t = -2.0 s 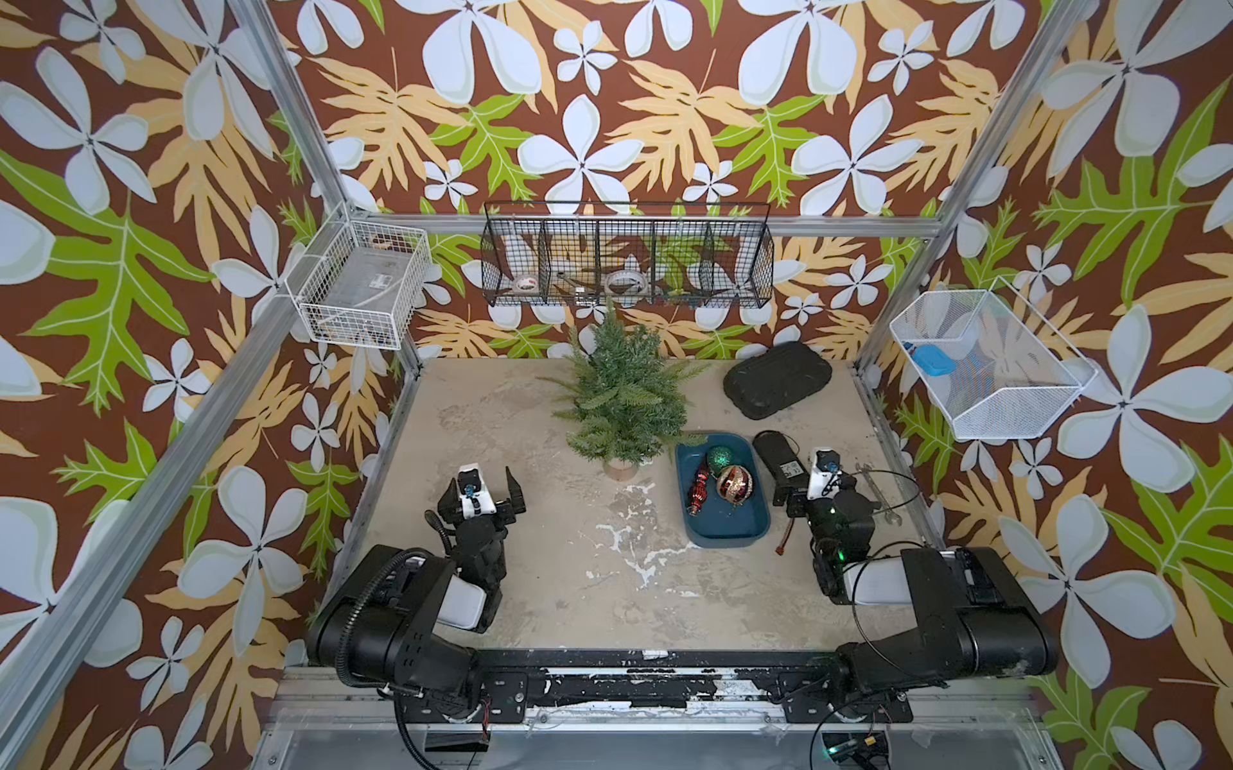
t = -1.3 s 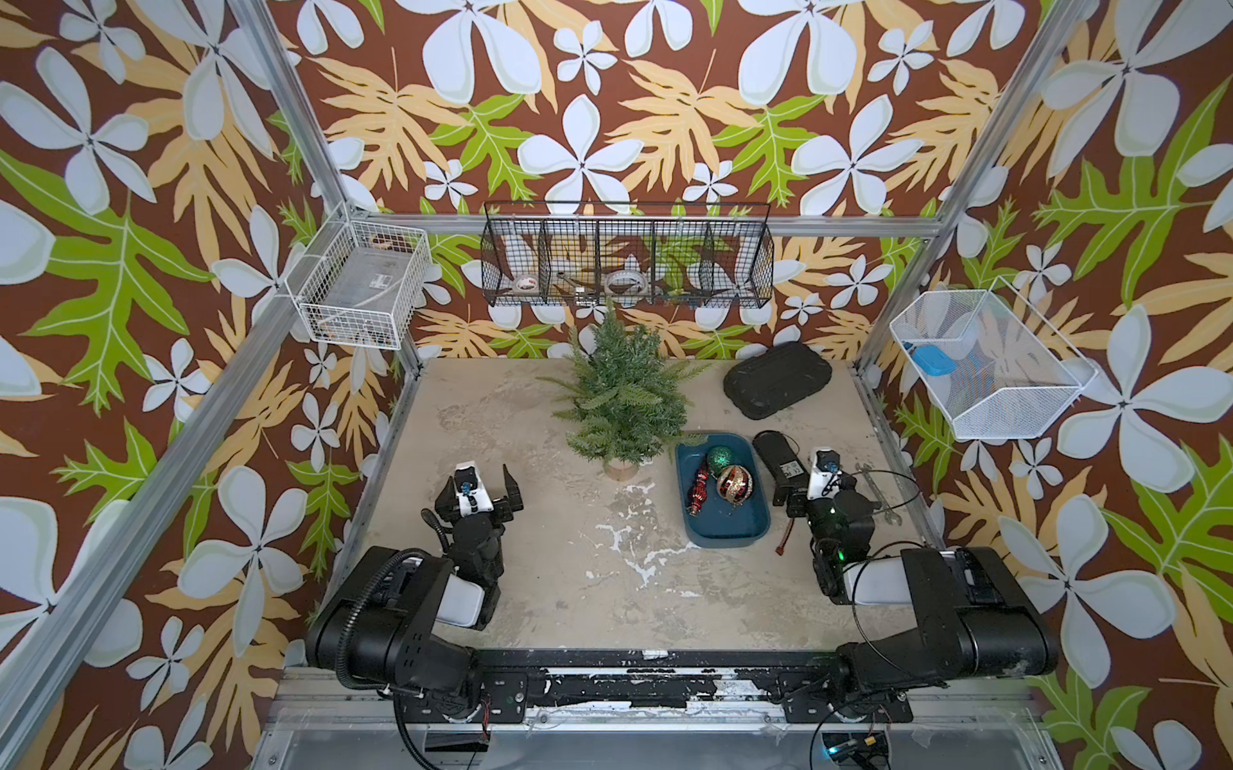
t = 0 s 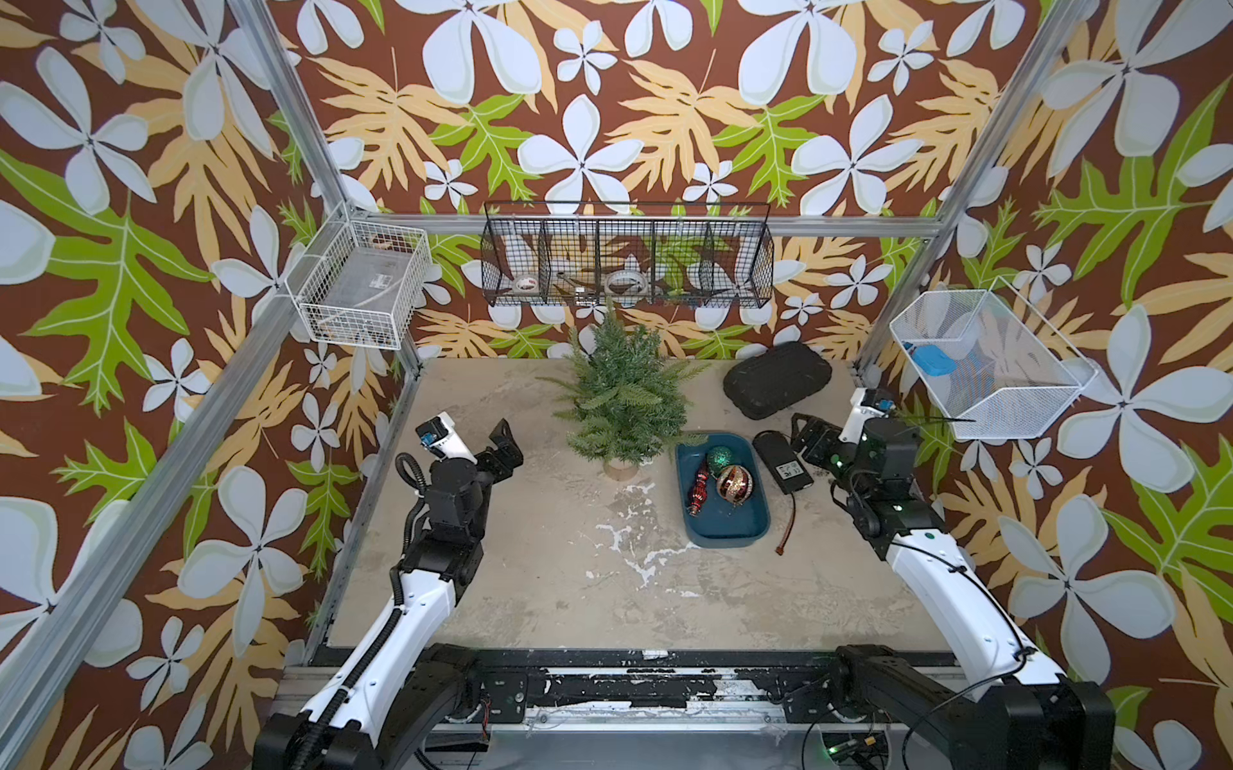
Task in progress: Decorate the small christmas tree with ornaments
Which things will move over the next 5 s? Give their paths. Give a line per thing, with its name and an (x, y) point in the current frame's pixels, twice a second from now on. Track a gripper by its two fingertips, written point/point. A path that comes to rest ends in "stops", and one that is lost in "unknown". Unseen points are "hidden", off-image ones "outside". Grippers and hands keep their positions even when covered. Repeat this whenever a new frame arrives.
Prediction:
red and gold striped ball ornament: (734, 483) (734, 483) (734, 483) (733, 482) (731, 478) (729, 474) (732, 460) (733, 444) (730, 429) (728, 413) (720, 397)
robot's left gripper: (463, 442)/(505, 423) (510, 479)/(543, 468) (515, 480)/(547, 469) (517, 481)/(549, 470) (518, 483)/(550, 472) (519, 486)/(550, 474) (520, 487)/(551, 475) (526, 476)/(552, 469) (577, 457)/(589, 460) (638, 466)/(647, 471) (667, 461)/(675, 467)
robot's right gripper: (795, 416)/(830, 431) (722, 467)/(756, 468) (716, 478)/(751, 477) (716, 480)/(751, 478) (712, 484)/(747, 481) (708, 486)/(743, 483) (713, 478)/(745, 476) (725, 444)/(759, 443) (723, 433)/(754, 425) (722, 415)/(749, 405) (698, 414)/(722, 401)

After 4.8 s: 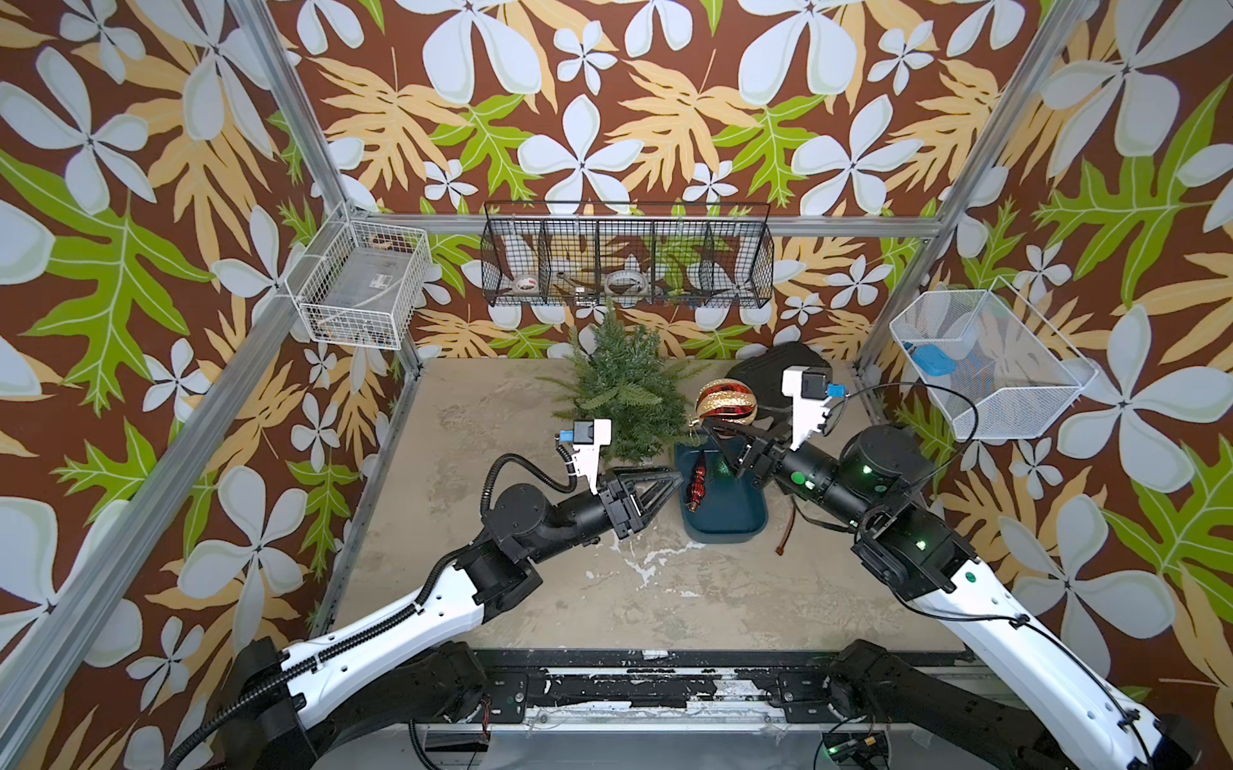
red and gold striped ball ornament: (726, 404) (710, 385) (697, 380) (691, 383) (693, 382) (697, 382) stops
robot's left gripper: (672, 469)/(680, 475) (633, 453)/(644, 458) (644, 435)/(650, 437) (653, 420)/(660, 423) (659, 419)/(659, 419) (650, 412)/(650, 412) (653, 408)/(654, 408) (657, 412)/(657, 412) (662, 410)/(663, 410) (656, 404)/(656, 404) (653, 400)/(654, 400)
robot's right gripper: (706, 420)/(729, 407) (686, 399)/(710, 387) (679, 395)/(701, 381) (673, 399)/(693, 384) (674, 399)/(693, 385) (681, 393)/(702, 381) stops

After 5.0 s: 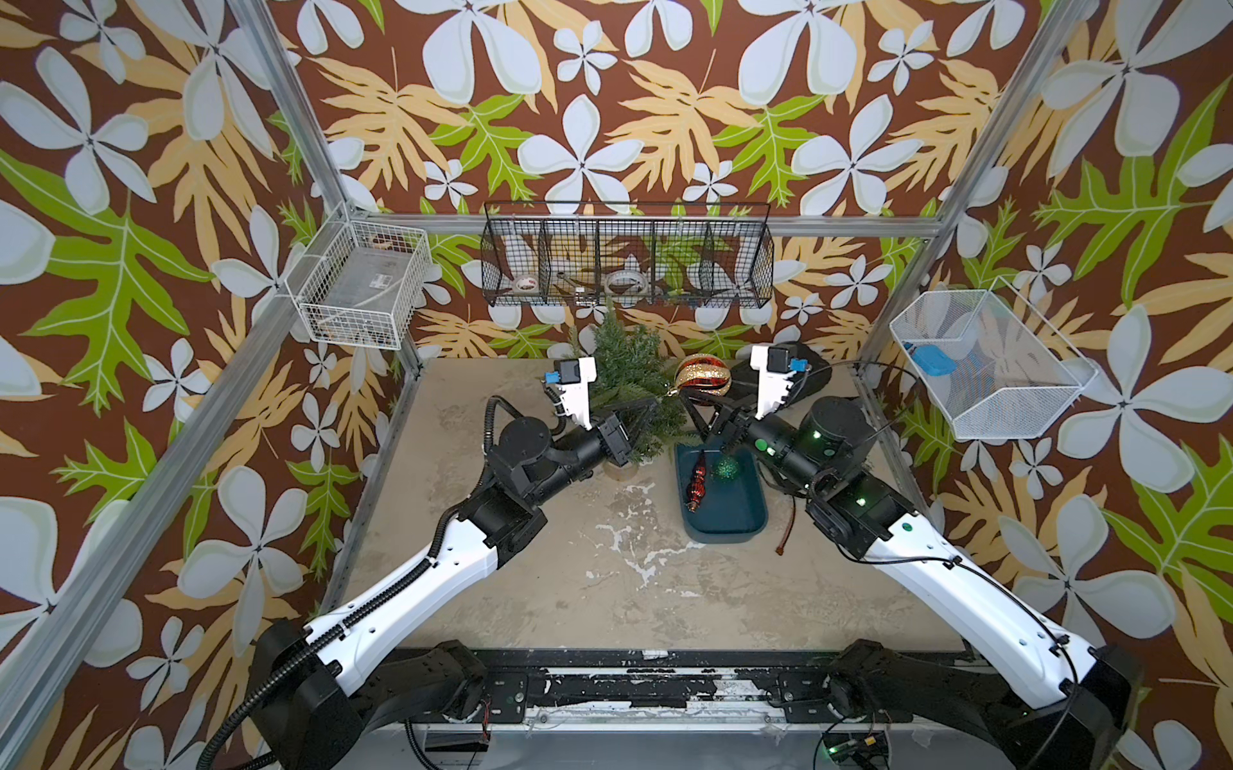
red and gold striped ball ornament: (703, 379) (699, 377) (699, 379) (697, 382) (696, 386) (699, 392) (698, 397) (693, 405) (679, 428) (659, 443) (648, 444)
robot's left gripper: (653, 400)/(654, 400) (647, 396)/(648, 396) (647, 404)/(648, 404) (646, 404)/(647, 404) (644, 402)/(645, 402) (645, 401)/(646, 401) (646, 402)/(647, 402) (645, 403)/(646, 403) (645, 403)/(646, 404) (633, 404)/(639, 404) (609, 412)/(628, 414)
robot's right gripper: (683, 391)/(708, 382) (677, 385)/(702, 377) (680, 391)/(705, 382) (680, 395)/(705, 387) (676, 395)/(701, 388) (679, 402)/(704, 395) (678, 407)/(703, 401) (675, 410)/(699, 407) (676, 416)/(701, 414) (685, 427)/(711, 423) (703, 436)/(734, 431)

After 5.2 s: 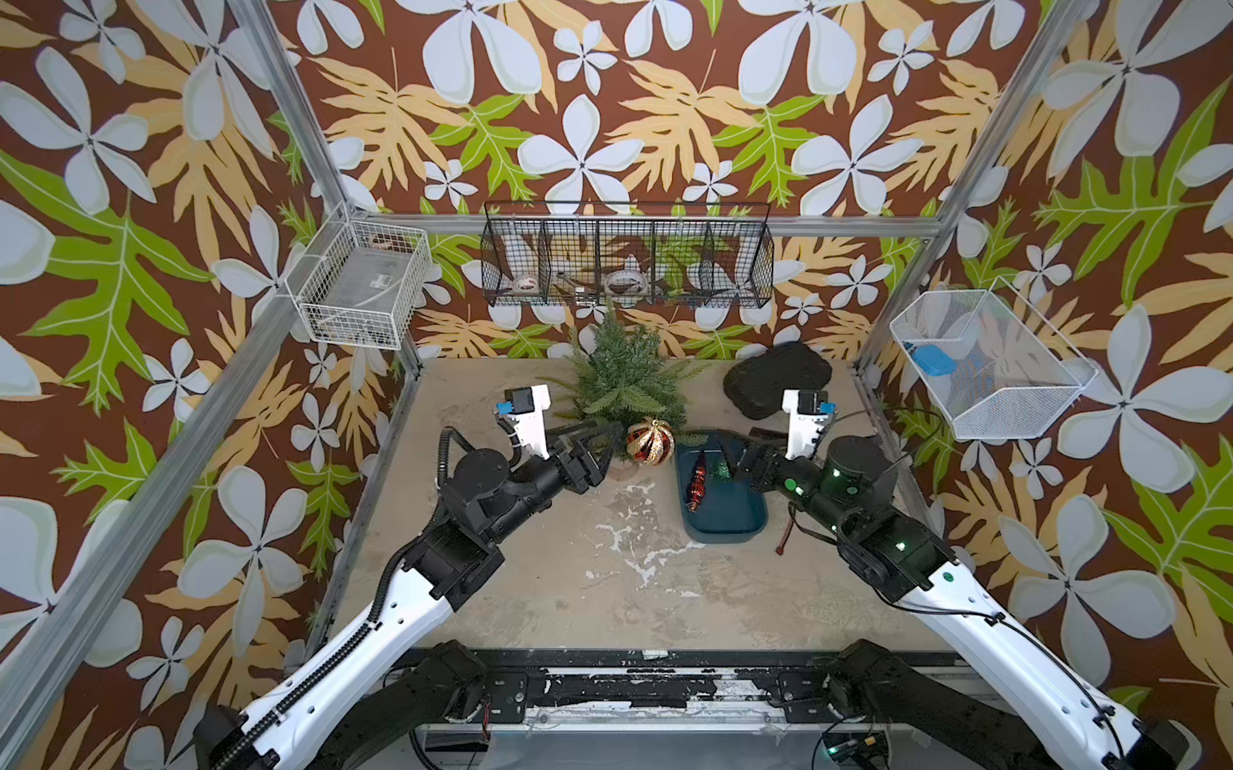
green glitter ball ornament: (726, 464) (726, 464) (726, 464) (726, 464) (726, 464) (726, 462) hidden (747, 429) (758, 412) (734, 395) (682, 398)
robot's left gripper: (595, 423)/(620, 426) (566, 480)/(593, 482) (563, 513)/(588, 511) (562, 519)/(586, 517) (562, 520)/(586, 517) (562, 521)/(585, 517) (562, 521)/(585, 518) (568, 498)/(591, 496) (581, 471)/(599, 474) (590, 439)/(598, 441) (569, 422)/(579, 427)
robot's right gripper: (718, 433)/(751, 431) (728, 458)/(764, 465) (719, 465)/(755, 471) (710, 460)/(745, 465) (710, 466)/(742, 471) (710, 465)/(739, 469) (714, 458)/(740, 462) (733, 422)/(759, 427) (748, 408)/(772, 409) (720, 393)/(742, 389) (660, 399)/(681, 389)

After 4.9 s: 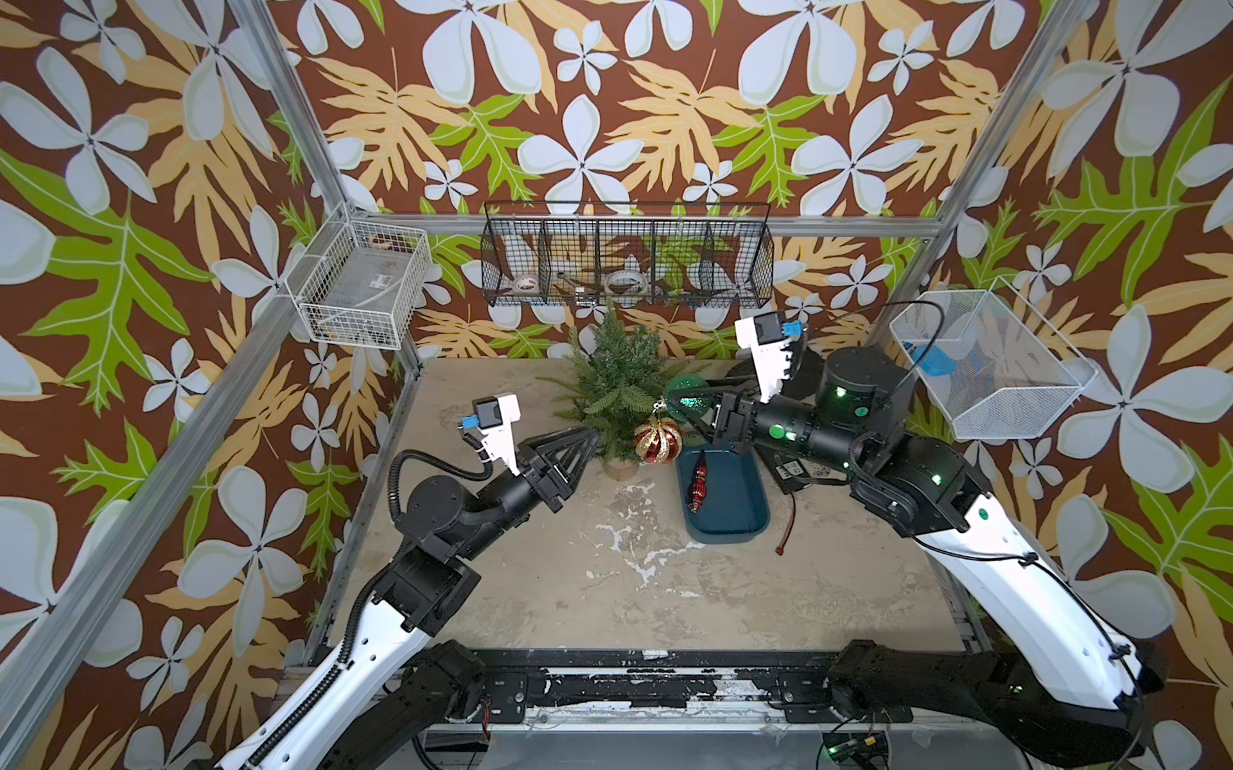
green glitter ball ornament: (686, 398) (658, 398) (634, 400) (626, 401) (620, 405) (618, 408) (618, 410) (620, 415) (615, 414) (610, 408) (607, 405)
robot's left gripper: (586, 427)/(595, 432) (543, 433)/(546, 434) (561, 440)/(564, 448) (573, 440)/(580, 456) (591, 434)/(610, 445) (601, 431)/(603, 432) (603, 435)/(605, 436) (590, 439)/(591, 440) (586, 433)/(587, 433) stops
robot's right gripper: (670, 397)/(690, 388) (629, 399)/(650, 389) (615, 402)/(637, 392) (609, 402)/(631, 392) (603, 404)/(627, 397) (604, 405)/(627, 397) (602, 410)/(627, 402) (604, 416)/(630, 407) (597, 416)/(624, 406) (592, 409)/(619, 400) (591, 406)/(619, 397)

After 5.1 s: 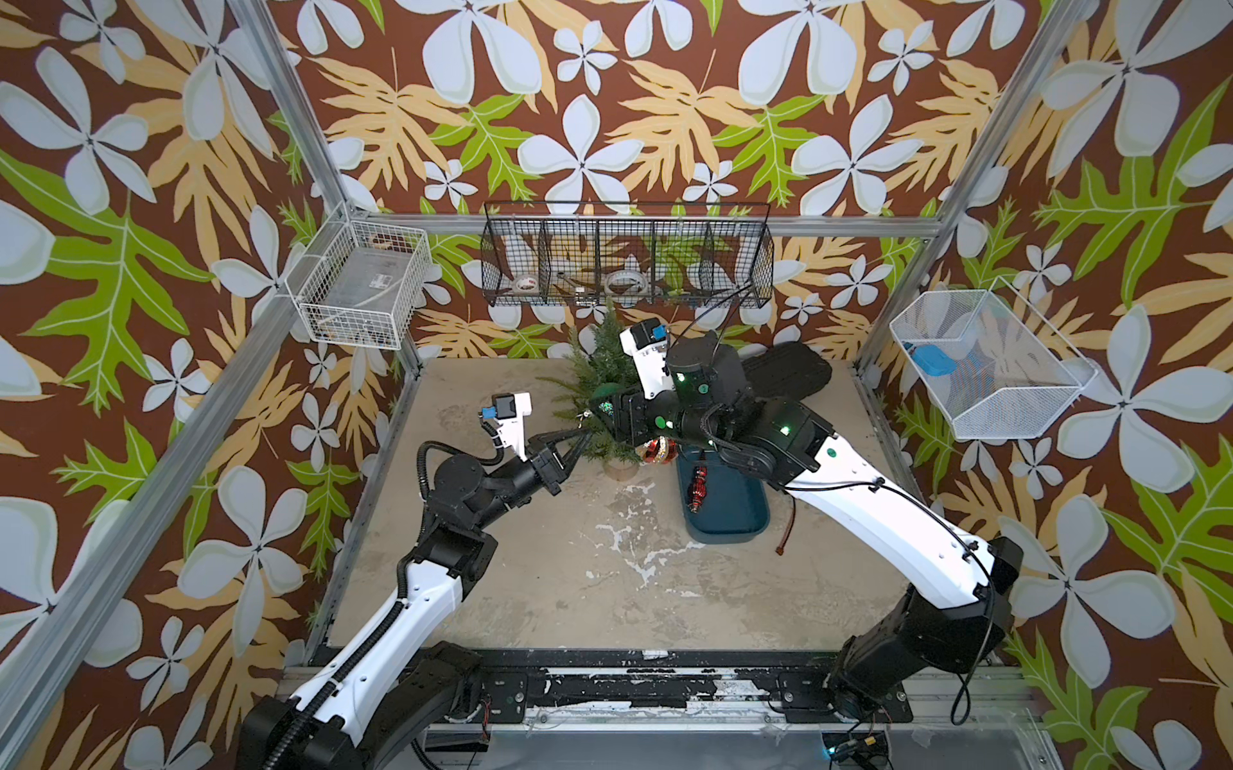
green glitter ball ornament: (607, 404) (609, 404) (613, 403) (618, 402) (623, 407) (626, 407) (631, 402) (634, 404) stops
robot's left gripper: (589, 430)/(590, 430) (592, 430)/(593, 430) (593, 429)/(593, 429) (597, 427)/(598, 427) (599, 432)/(599, 432) (601, 431)/(602, 431) (605, 427)/(605, 427) (606, 432)/(606, 432) (614, 430)/(614, 430) (610, 438)/(610, 438) (617, 442)/(617, 442)
robot's right gripper: (591, 405)/(619, 395) (596, 406)/(624, 397) (598, 403)/(627, 394) (603, 401)/(633, 392) (605, 407)/(634, 399) (610, 406)/(639, 398) (614, 403)/(643, 396) (620, 406)/(649, 398) (622, 407)/(651, 399) (619, 405)/(649, 396) (621, 415)/(651, 405)

